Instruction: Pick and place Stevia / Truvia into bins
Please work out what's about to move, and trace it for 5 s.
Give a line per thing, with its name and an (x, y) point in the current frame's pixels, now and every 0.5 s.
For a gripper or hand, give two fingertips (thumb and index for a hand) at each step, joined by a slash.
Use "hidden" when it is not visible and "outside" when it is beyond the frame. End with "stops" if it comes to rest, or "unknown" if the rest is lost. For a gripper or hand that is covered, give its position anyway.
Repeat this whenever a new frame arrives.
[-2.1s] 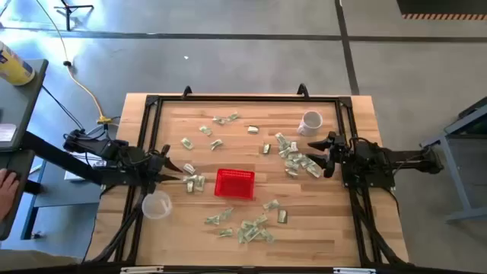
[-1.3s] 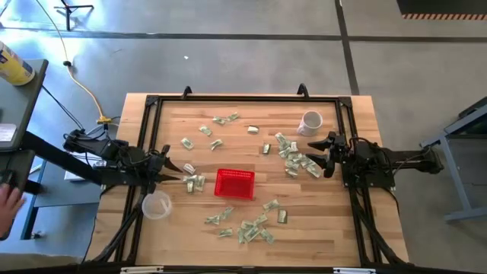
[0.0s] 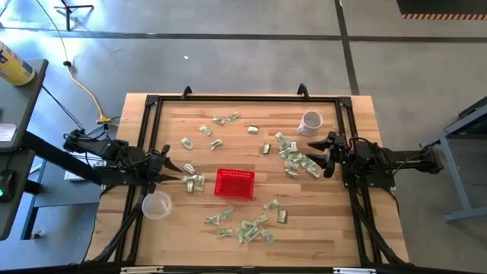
human hand: outside outside outside (3, 272)/(11, 265) (12, 272)/(22, 268) (17, 270)/(28, 262) (23, 264)/(37, 252) (17, 272)/(28, 266) stops

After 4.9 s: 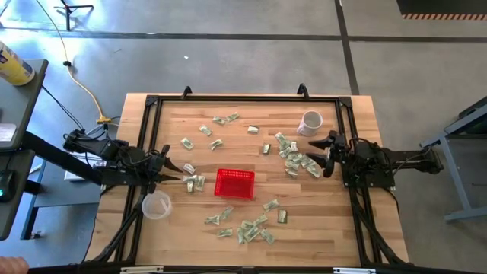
green sweetener packet: (291, 173) (291, 173) (291, 173) (291, 173) (291, 173) (291, 173) (291, 173) (291, 173) (291, 173) (262, 173) (259, 172)
robot's right gripper: (305, 152)/(307, 142) (324, 127)/(323, 121) (351, 119)/(345, 111) (339, 137)/(329, 130) (304, 184)/(306, 183) (313, 172)/(320, 165) (309, 179)/(318, 173) (307, 176)/(316, 170) (310, 175)/(312, 173) (266, 179)/(266, 179) (237, 186)/(237, 185)

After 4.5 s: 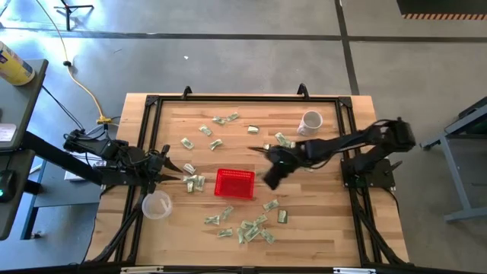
robot's left gripper: (183, 173)/(180, 180) (183, 173)/(180, 180) (184, 167)/(182, 174) (186, 159)/(185, 166) (174, 139)/(171, 144) (171, 126)/(169, 130) (175, 140)/(180, 141) (191, 137)/(192, 144) (187, 136)/(185, 143) (190, 138)/(185, 148) (186, 143)/(184, 146)
robot's right gripper: (266, 179)/(266, 179) (237, 186)/(237, 185) (235, 173)/(236, 162) (249, 170)/(250, 157) (268, 174)/(269, 162) (282, 171)/(286, 159) (307, 184)/(315, 176) (301, 182)/(308, 173) (300, 181)/(308, 173) stops

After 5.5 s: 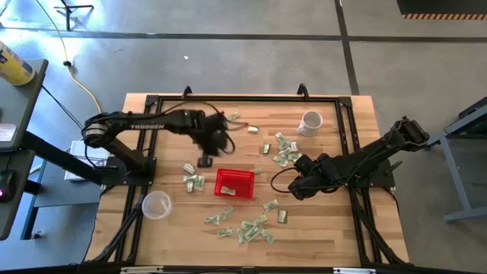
green sweetener packet: hidden (306, 167) (306, 167) (306, 167) hidden hidden hidden hidden (234, 186) stops
robot's left gripper: (219, 156)/(219, 157) (233, 183)/(231, 191) (214, 173)/(216, 184) (193, 173)/(196, 181) (191, 173)/(194, 181) (192, 173)/(195, 181) (196, 177)/(199, 184) (178, 171)/(184, 178) (185, 160)/(187, 172) (179, 162)/(187, 169) (185, 162)/(188, 172)
robot's right gripper: (298, 178)/(306, 170) (295, 192)/(300, 182) (310, 185)/(314, 175) (307, 173)/(313, 165) (301, 169)/(308, 163) (300, 171)/(303, 169) (259, 174)/(259, 174) (234, 183)/(236, 180) (248, 171)/(251, 157) (267, 177)/(272, 163) (273, 181)/(277, 168)

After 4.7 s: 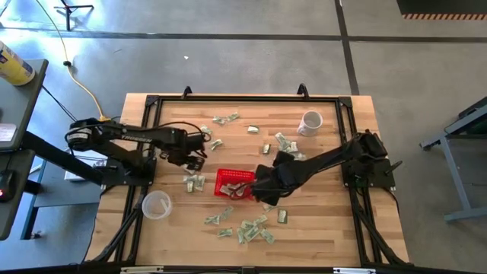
white and green sweetener packet: (189, 168) hidden hidden hidden hidden (237, 187) (237, 187) (237, 187) hidden hidden (237, 187)
green sweetener packet: (282, 216) (282, 216) (282, 216) (282, 216) (282, 216) (282, 216) hidden hidden hidden hidden (240, 182)
robot's left gripper: (183, 165)/(193, 168) (189, 160)/(191, 170) (189, 163)/(190, 171) (211, 165)/(211, 166) (233, 181)/(234, 187) (213, 162)/(220, 176) (214, 160)/(217, 171) (214, 160)/(215, 169) (197, 166)/(199, 175) (184, 181)/(189, 186) (185, 176)/(189, 183)
robot's right gripper: (270, 181)/(275, 168) (273, 181)/(277, 168) (275, 180)/(280, 167) (291, 177)/(298, 164) (295, 197)/(302, 184) (285, 210)/(293, 199) (278, 223)/(289, 216) (282, 217)/(285, 215) (254, 191)/(255, 190) (239, 186)/(243, 180) (256, 187)/(262, 168)

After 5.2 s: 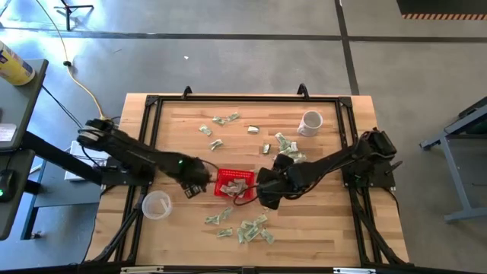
green sweetener packet: (271, 205) hidden (271, 205) (271, 205) hidden hidden hidden (238, 186) (230, 182) (228, 186) (228, 186)
robot's left gripper: (185, 173)/(189, 180) (188, 173)/(190, 178) (217, 173)/(217, 173) (225, 183)/(229, 192) (199, 182)/(204, 192) (187, 185)/(190, 192) (181, 180)/(184, 185) (182, 183)/(186, 187) (181, 185)/(188, 188) (185, 187)/(194, 191) (191, 183)/(191, 183)
robot's right gripper: (265, 189)/(272, 170) (267, 190)/(275, 174) (284, 190)/(291, 175) (288, 212)/(294, 196) (275, 213)/(275, 197) (274, 210)/(274, 199) (265, 205)/(265, 204) (243, 184)/(243, 184) (235, 191)/(238, 184) (246, 200)/(252, 187) (251, 191)/(258, 178)

